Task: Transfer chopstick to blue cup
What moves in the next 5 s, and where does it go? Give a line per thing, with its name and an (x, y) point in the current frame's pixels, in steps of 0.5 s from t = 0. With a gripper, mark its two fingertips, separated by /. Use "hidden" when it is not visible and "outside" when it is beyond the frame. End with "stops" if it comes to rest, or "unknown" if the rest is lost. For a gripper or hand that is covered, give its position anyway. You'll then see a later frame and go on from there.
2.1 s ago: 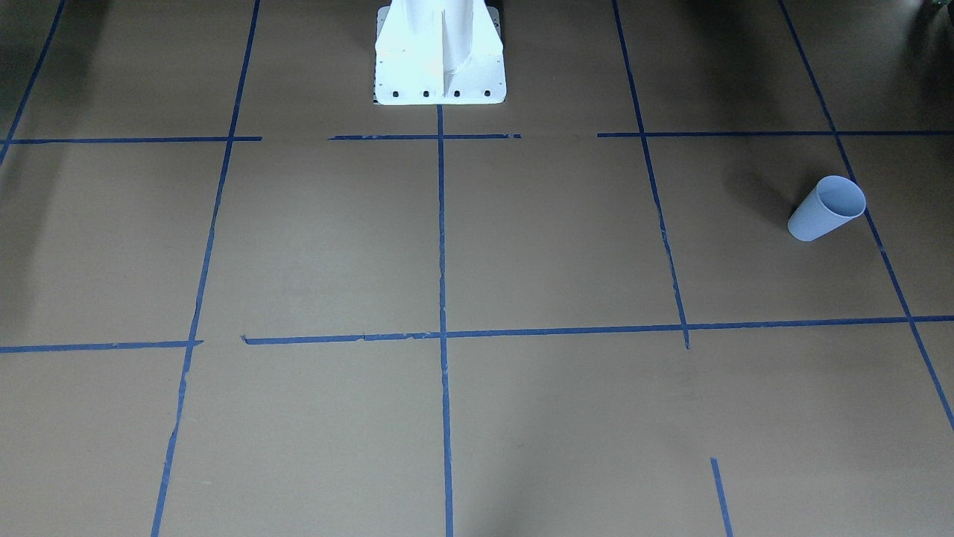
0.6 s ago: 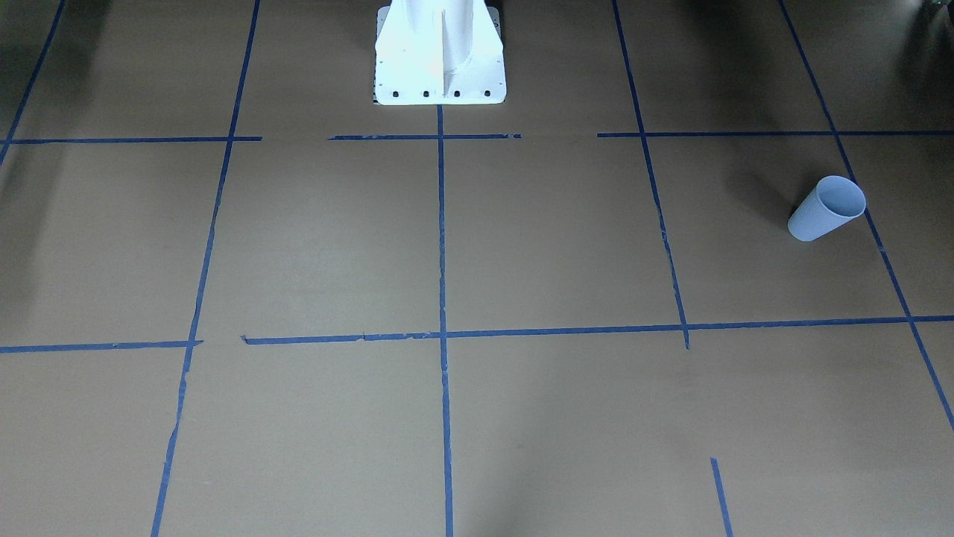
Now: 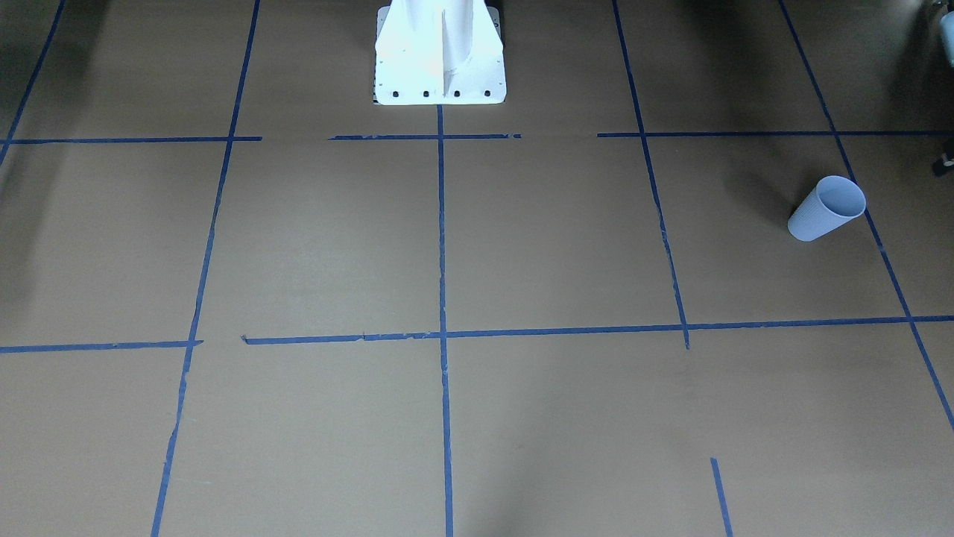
blue cup: (826, 207) (826, 207) (826, 207) (800, 208) (659, 210) (518, 212) (460, 217) (448, 223) (442, 223) stops
robot's left gripper: outside/(937, 171) (928, 192)/(877, 186) (891, 199)/(843, 192) (846, 206)/(834, 203) (721, 211)/(719, 211) (528, 197)/(526, 198) (469, 212)/(467, 212) (466, 216)/(464, 217) (462, 215)/(459, 215) (461, 207)/(443, 210) (498, 191)/(454, 195)

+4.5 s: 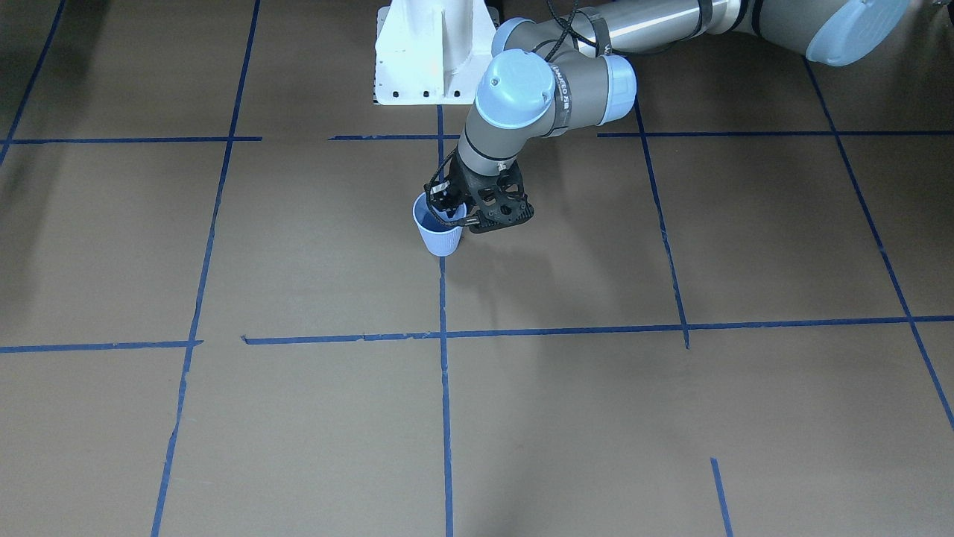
robot's left gripper: (461, 207)/(443, 210) (499, 191)/(454, 195) (512, 191)/(465, 195) (512, 190)/(465, 195) (513, 190)/(465, 195) (516, 191)/(468, 196) (519, 194)/(472, 197) (520, 195)/(473, 198) (521, 197)/(475, 200) (530, 195)/(483, 198) (569, 202)/(521, 206)

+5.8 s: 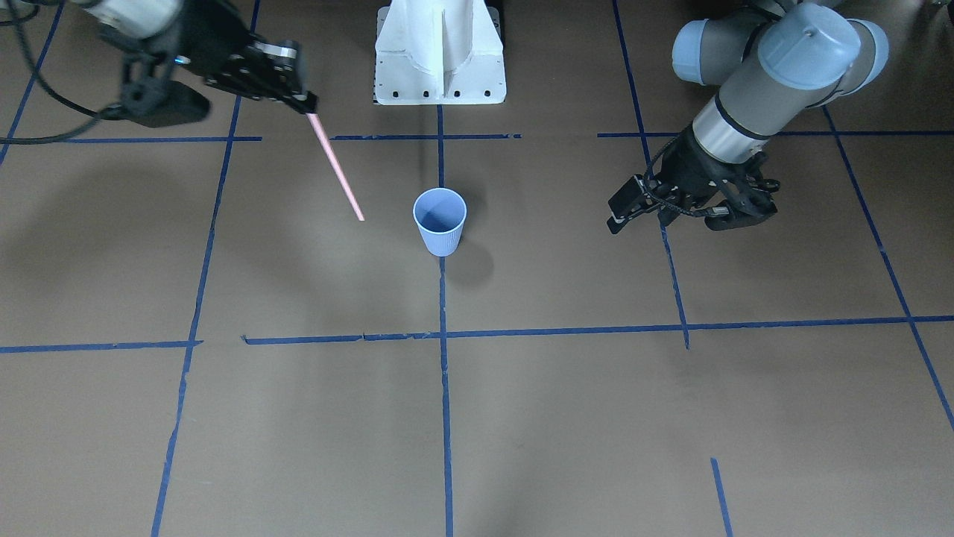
pink chopstick: (326, 148) (378, 142) (416, 144) (425, 162) (434, 180) stops
robot's left gripper: (657, 223)/(610, 229) (668, 225)/(621, 231) (668, 224)/(621, 230) (666, 223)/(620, 230) (665, 224)/(618, 230) (666, 224)/(619, 230) (695, 225)/(648, 231) (800, 236)/(750, 237) (947, 250)/(891, 243) outside outside
robot's right gripper: (307, 107)/(302, 108) (391, 115)/(387, 114) (416, 123)/(411, 122) (436, 155)/(431, 154) (440, 172)/(435, 170) (452, 177)/(423, 169) (380, 214)/(330, 198) (208, 254)/(157, 247) outside outside outside

